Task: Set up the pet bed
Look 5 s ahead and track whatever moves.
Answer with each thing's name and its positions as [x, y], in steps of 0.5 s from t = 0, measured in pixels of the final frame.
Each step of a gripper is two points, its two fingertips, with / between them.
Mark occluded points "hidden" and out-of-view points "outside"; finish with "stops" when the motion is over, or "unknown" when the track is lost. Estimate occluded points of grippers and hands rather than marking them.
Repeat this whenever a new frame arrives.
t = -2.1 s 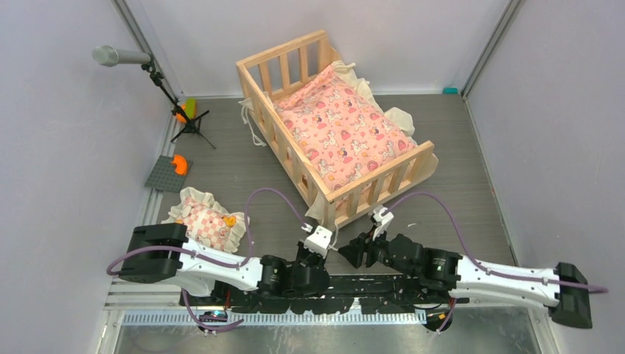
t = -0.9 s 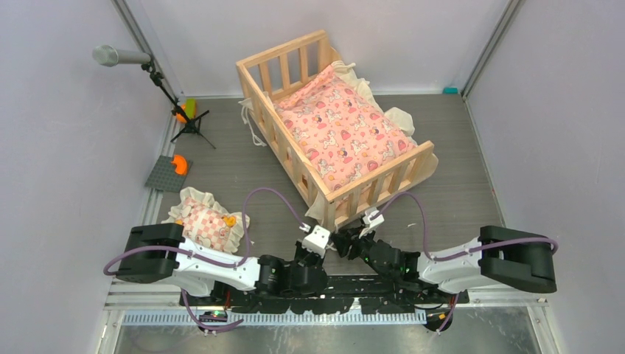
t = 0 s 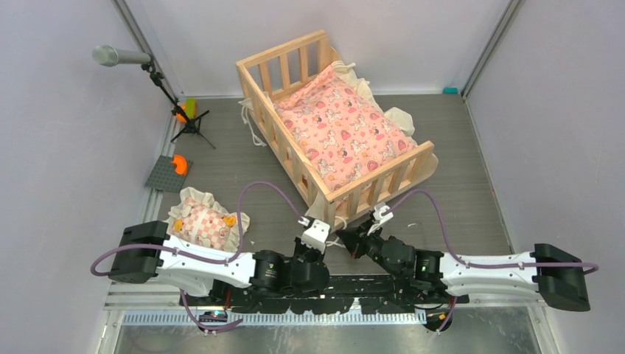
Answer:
robot's left gripper: [322, 247]/[322, 247] [327, 240]/[328, 240] [338, 237]/[339, 237] [342, 238]/[342, 239] [351, 235]/[352, 236] [355, 233]/[357, 234] stops
robot's right gripper: [338, 231]/[339, 231] [343, 239]/[343, 239] [342, 244]/[343, 244] [346, 248]/[346, 248] [348, 249]/[349, 249] [351, 250]/[357, 245] [367, 227]/[378, 227] [365, 222]/[375, 227] [356, 222]/[364, 230] [351, 228]/[356, 234] [352, 229]/[356, 234]

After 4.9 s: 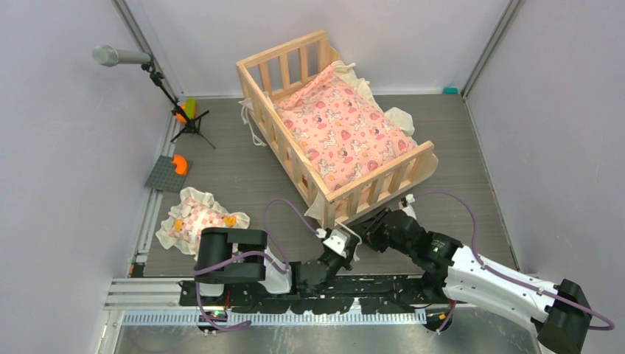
robot's left gripper: [359, 232]/[360, 233] [358, 232]/[361, 233] [351, 231]/[360, 237] [351, 235]/[363, 244] [349, 239]/[360, 249] [347, 240]/[360, 250] [352, 239]/[361, 245] [356, 239]/[356, 240] [341, 247]/[342, 248] [318, 239]/[318, 239] [299, 224]/[300, 224]
robot's right gripper: [352, 229]/[356, 234] [356, 230]/[356, 230] [357, 232]/[357, 232] [359, 231]/[359, 231] [359, 230]/[359, 230] [358, 230]/[358, 230] [358, 229]/[358, 229] [359, 230]/[359, 230] [364, 229]/[364, 229] [366, 227]/[366, 227] [372, 227]/[372, 227]

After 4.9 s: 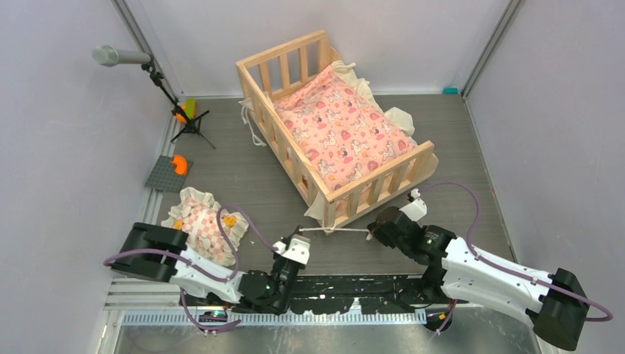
wooden slatted pet bed frame: [335, 132] [335, 132] [335, 132] [335, 132] [335, 132] [335, 132] [335, 132] [335, 132] [338, 136] [346, 144] [346, 148]
pink patterned mattress with cream ruffle and ties: [342, 135] [342, 135] [342, 135] [342, 135] [342, 135] [342, 135] [342, 135] [343, 136] [347, 141] [355, 150] [356, 156]
robot's left gripper: [301, 225]/[302, 225] [279, 209]/[280, 210] [277, 213]/[278, 213] [308, 234]/[308, 235] [314, 262]/[330, 292] [302, 202]/[333, 223] [279, 129]/[316, 127] [278, 143]/[302, 141] [277, 140]/[282, 140] [287, 131]/[293, 133] [290, 109]/[295, 113]
robot's right gripper: [371, 227]/[371, 227] [373, 226]/[373, 226] [377, 226]/[377, 226] [383, 226]/[387, 229] [394, 216]/[406, 223] [417, 182]/[430, 189] [430, 171]/[445, 178] [437, 180]/[452, 186] [438, 183]/[452, 189] [432, 188]/[446, 193] [415, 197]/[429, 200]

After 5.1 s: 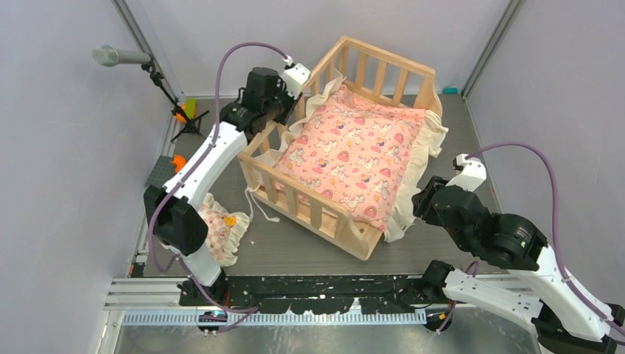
pink patterned mattress with cream ruffle and ties: [355, 157] [351, 155] [351, 155] [351, 155] [351, 155] [351, 155] [351, 155] [351, 152] [350, 145] stops
robot's left gripper: [287, 106]/[292, 110] [279, 91]/[303, 110] [229, 91]/[265, 101] [239, 179]/[259, 182] [242, 185]/[257, 187] [247, 190]/[260, 192] [248, 192]/[261, 195] [249, 172]/[263, 179] [291, 142]/[303, 153] [339, 166]/[345, 172] [351, 178]/[355, 183]
robot's right gripper: [413, 197]/[427, 200] [389, 222]/[399, 222] [380, 232]/[388, 233] [371, 238]/[376, 239] [370, 233]/[376, 234] [375, 233]/[385, 234] [370, 229]/[380, 230] [370, 216]/[371, 216] [356, 189]/[357, 189] [358, 176]/[358, 176] [361, 176]/[361, 176]

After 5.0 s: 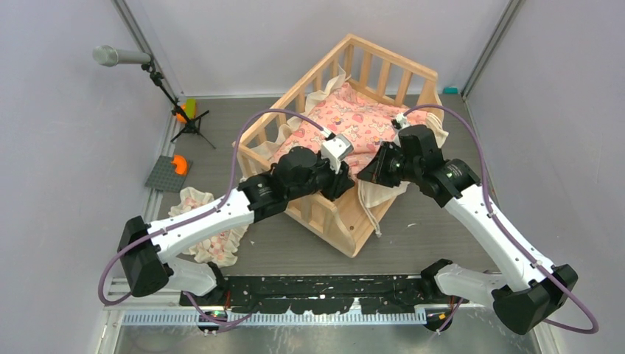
robot's left gripper: [350, 178]/[355, 183] [363, 182]/[366, 185] [367, 183]/[367, 184] [363, 177]/[363, 177] [363, 177]/[364, 177] [367, 179]/[368, 180] [367, 179]/[368, 180] [350, 175]/[358, 184] [356, 182]/[364, 197] [360, 183]/[366, 196] [365, 188]/[365, 190]
robot's right gripper: [361, 176]/[361, 176] [362, 175]/[362, 175] [363, 174]/[363, 174] [366, 171]/[369, 172] [374, 171]/[377, 172] [368, 172]/[383, 177] [370, 173]/[373, 174] stops

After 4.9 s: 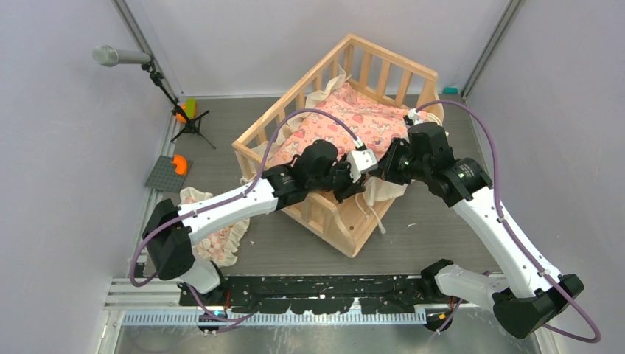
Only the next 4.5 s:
robot's left gripper: [364, 187]/[365, 190] [364, 189]/[364, 190] [357, 174]/[357, 175] [367, 161]/[367, 162] [364, 161]/[365, 162] [363, 160]/[363, 160] [362, 158]/[362, 159] stops
robot's right gripper: [373, 172]/[373, 172] [373, 172]/[373, 172] [374, 172]/[386, 174] [360, 196]/[368, 196] [359, 190]/[369, 189] [354, 178]/[362, 177] [353, 174]/[356, 174] [371, 179]/[371, 179] [374, 183]/[374, 183] [375, 183]/[375, 183]

